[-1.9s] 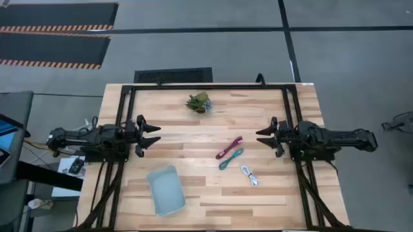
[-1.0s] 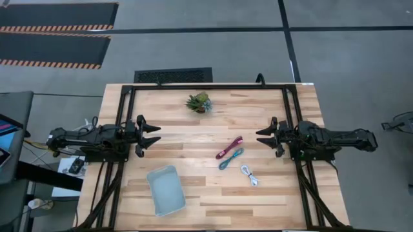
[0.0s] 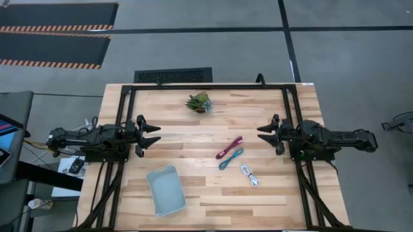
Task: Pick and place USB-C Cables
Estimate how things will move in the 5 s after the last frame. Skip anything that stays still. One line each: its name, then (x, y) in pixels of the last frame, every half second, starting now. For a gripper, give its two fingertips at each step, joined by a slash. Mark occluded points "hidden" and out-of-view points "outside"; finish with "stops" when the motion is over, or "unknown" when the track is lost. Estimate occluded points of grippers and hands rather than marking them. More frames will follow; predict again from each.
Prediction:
black coiled cable: (276, 146) (276, 146) (276, 146) (276, 146) (276, 146) (276, 146) hidden hidden hidden (188, 131) (187, 132)
robot's left gripper: (161, 130)/(161, 138) (161, 128)/(161, 135) (154, 118)/(153, 124) (161, 107)/(163, 113) (169, 110)/(172, 116) (169, 111)/(172, 117) (169, 111)/(172, 117) (170, 113)/(173, 120) (181, 118)/(182, 125) (189, 120)/(189, 128) (188, 122)/(188, 131)
robot's right gripper: (257, 135)/(257, 129) (260, 131)/(258, 127) (262, 125)/(262, 121) (274, 134)/(277, 132) (275, 146)/(282, 138) (277, 151)/(284, 145) (275, 148)/(276, 147) (247, 134)/(247, 134) (212, 125)/(212, 125) (192, 128)/(192, 128) (185, 133)/(185, 133)

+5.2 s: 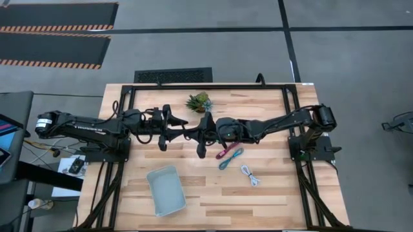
black coiled cable: (186, 132) (185, 132) (172, 144) hidden hidden hidden hidden hidden (165, 188) stops
robot's left gripper: (188, 123)/(188, 129) (188, 128)/(188, 128) (177, 142)/(177, 142) (166, 185)/(166, 185) (163, 192)/(163, 192) (162, 192)/(162, 192) (163, 192)/(160, 193) (168, 188)/(162, 191) (175, 171)/(172, 177) (184, 152)/(183, 160) (198, 144)/(196, 158)
robot's right gripper: (185, 134)/(185, 134) (185, 136)/(186, 132) (205, 141)/(207, 131) (221, 141)/(221, 132) (222, 143)/(222, 134) (222, 144)/(222, 135) (222, 144)/(222, 135) (224, 145)/(225, 136) (243, 149)/(248, 142) (250, 164)/(254, 158) (250, 171)/(255, 163)

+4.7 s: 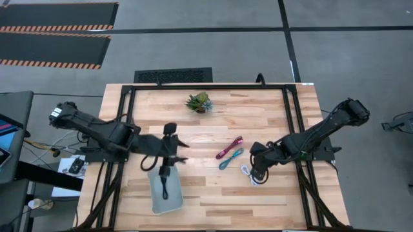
white coiled cable: (249, 175) (249, 175) (249, 175) hidden hidden hidden (239, 140) (224, 139) (210, 139) (203, 140) (200, 142)
robot's left gripper: (189, 147)/(188, 157) (198, 145)/(196, 158) (200, 140)/(199, 153) (199, 138)/(199, 151) (199, 138)/(199, 151) (199, 138)/(199, 151) (200, 136)/(199, 149) (201, 136)/(199, 150) (201, 129)/(200, 142) (201, 130)/(200, 143) (201, 132)/(199, 144)
robot's right gripper: (253, 169)/(257, 162) (251, 167)/(257, 160) (251, 172)/(257, 164) (250, 179)/(255, 171) (253, 176)/(255, 173) (246, 165)/(246, 165) (236, 136)/(236, 136) (227, 134)/(227, 134) (209, 139)/(209, 139) (198, 143)/(198, 143) (197, 144)/(197, 144)

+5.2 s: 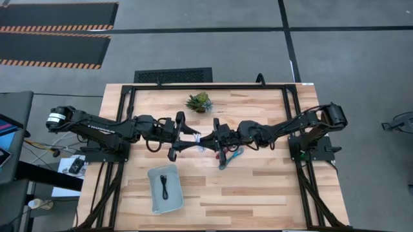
white coiled cable: (199, 142) (200, 143) (200, 142) (196, 142) (182, 152) (172, 168) (164, 184) (159, 192) hidden hidden hidden
robot's left gripper: (201, 134)/(199, 143) (200, 139)/(200, 141) (200, 139)/(200, 139) (199, 139)/(199, 140) (183, 149)/(183, 149) (171, 170)/(171, 171) (171, 176)/(171, 176) (164, 181)/(165, 181) (165, 180)/(165, 180) (164, 177)/(166, 178) (168, 172)/(173, 179)
robot's right gripper: (197, 144)/(197, 143) (197, 144)/(197, 143) (199, 148)/(199, 139) (215, 150)/(215, 140) (232, 159)/(233, 151) (237, 167)/(238, 159) stops

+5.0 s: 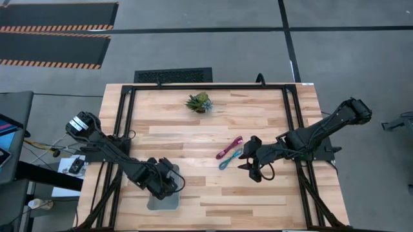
teal coiled cable: (231, 159) (231, 159) (231, 159) (231, 159) (231, 158) (229, 157) (228, 150) (229, 138) (228, 130) (218, 138) (210, 145)
robot's left gripper: (168, 172)/(173, 179) (169, 167)/(173, 176) (177, 153)/(179, 165) (180, 149)/(181, 162) (181, 145)/(181, 156) (182, 144)/(182, 155) (183, 138)/(184, 150) (185, 134)/(184, 147) (192, 133)/(191, 147) (207, 135)/(206, 147) (216, 140)/(214, 152)
robot's right gripper: (238, 167)/(239, 159) (237, 164)/(238, 155) (236, 163)/(236, 153) (234, 163)/(233, 154) (237, 161)/(234, 152) (236, 155)/(236, 155) (228, 154)/(228, 154) (223, 137)/(223, 137) (226, 133)/(226, 132) (218, 142)/(218, 141) (208, 149)/(208, 149)

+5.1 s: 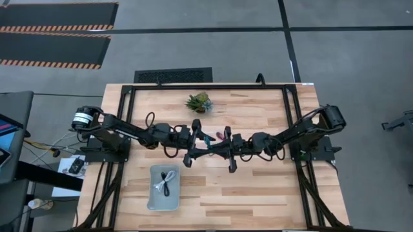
teal coiled cable: (209, 146) (209, 144) (206, 141) (184, 150) (165, 174) (163, 186) (164, 188) (167, 189) stops
robot's left gripper: (216, 141)/(214, 151) (215, 144)/(215, 144) (211, 141)/(211, 141) (189, 151)/(189, 151) (169, 176)/(169, 176) (167, 184)/(167, 184) (168, 184)/(168, 184) (170, 184)/(173, 186) (170, 176)/(175, 181) (169, 148)/(169, 156) (169, 146)/(170, 156)
robot's right gripper: (208, 149)/(208, 149) (208, 150)/(208, 148) (209, 154)/(209, 145) (221, 155)/(220, 147) (223, 157)/(222, 150) (223, 157)/(223, 151) (224, 158)/(223, 151) (224, 158)/(224, 151) (231, 142)/(234, 135) (235, 142)/(239, 134) (232, 146)/(235, 139)

